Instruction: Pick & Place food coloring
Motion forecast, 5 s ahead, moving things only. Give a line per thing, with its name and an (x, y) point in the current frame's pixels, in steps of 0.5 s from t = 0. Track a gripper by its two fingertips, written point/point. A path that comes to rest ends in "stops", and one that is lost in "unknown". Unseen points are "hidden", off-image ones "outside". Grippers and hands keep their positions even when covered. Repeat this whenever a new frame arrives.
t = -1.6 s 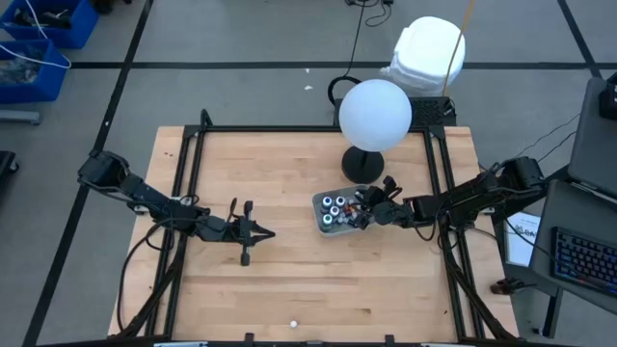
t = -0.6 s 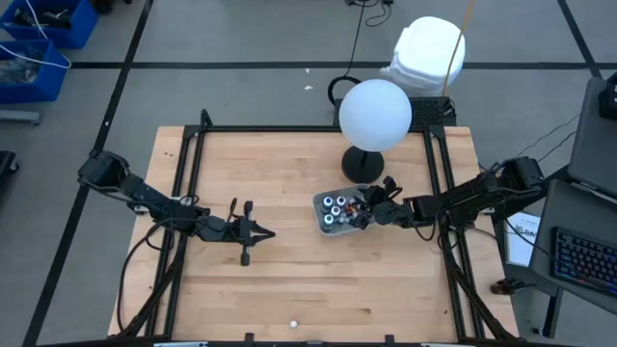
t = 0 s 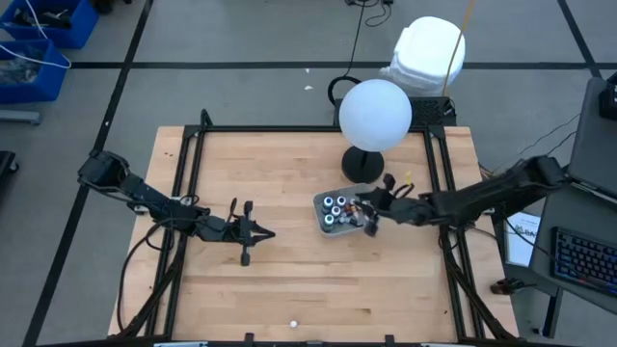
robot's left gripper: (277, 234)/(277, 236) (277, 234)/(277, 236) (278, 240)/(278, 241) (294, 302)/(294, 304) (304, 324)/(297, 342) (302, 319)/(296, 337) (298, 318)/(294, 331) (299, 318)/(295, 331) (299, 318)/(295, 331) (298, 323)/(296, 328) (303, 297)/(301, 302)
robot's right gripper: (352, 198)/(355, 193) (374, 214)/(374, 214) stops

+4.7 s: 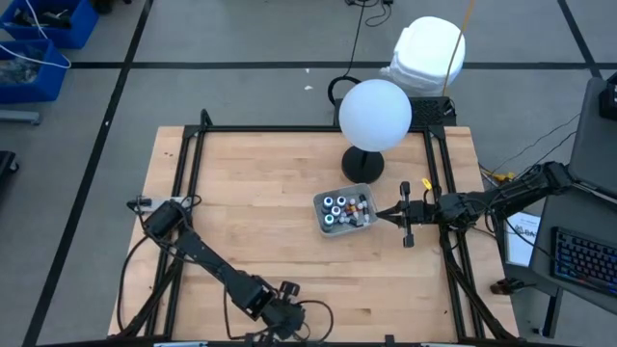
robot's left gripper: (296, 323)/(294, 327) (324, 273)/(323, 277) (368, 207)/(367, 211) (369, 199)/(368, 203) (366, 198)/(366, 202) (366, 204)/(366, 208) (367, 198)/(367, 202) (367, 197)/(366, 201) (367, 197)/(366, 201) (369, 195)/(369, 199) (365, 191)/(365, 194)

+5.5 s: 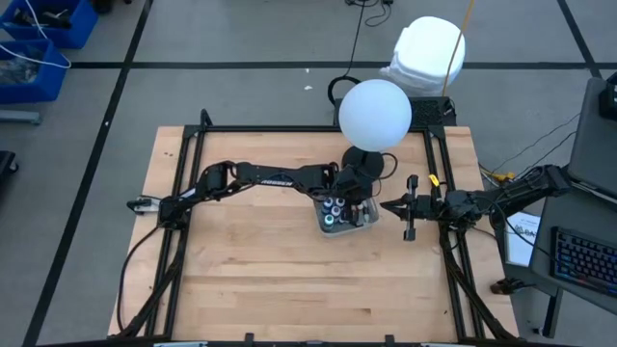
robot's left gripper: (364, 191)/(364, 194) (363, 188)/(363, 192) (362, 188)/(362, 193) (362, 190)/(362, 195) (361, 190)/(361, 196) (362, 192)/(362, 197) (362, 189)/(362, 199) (358, 189)/(357, 192) (299, 192)/(299, 193) (260, 208)/(260, 208) (250, 208)/(250, 208)
robot's right gripper: (381, 203)/(381, 203) (381, 203)/(381, 203) (381, 203)/(381, 203) (381, 203)/(381, 203) (381, 203)/(381, 203) (381, 203)/(381, 203) (381, 203)/(381, 203) (381, 204)/(381, 204) (382, 212)/(382, 212) (392, 212)/(392, 212) (393, 207)/(393, 207)

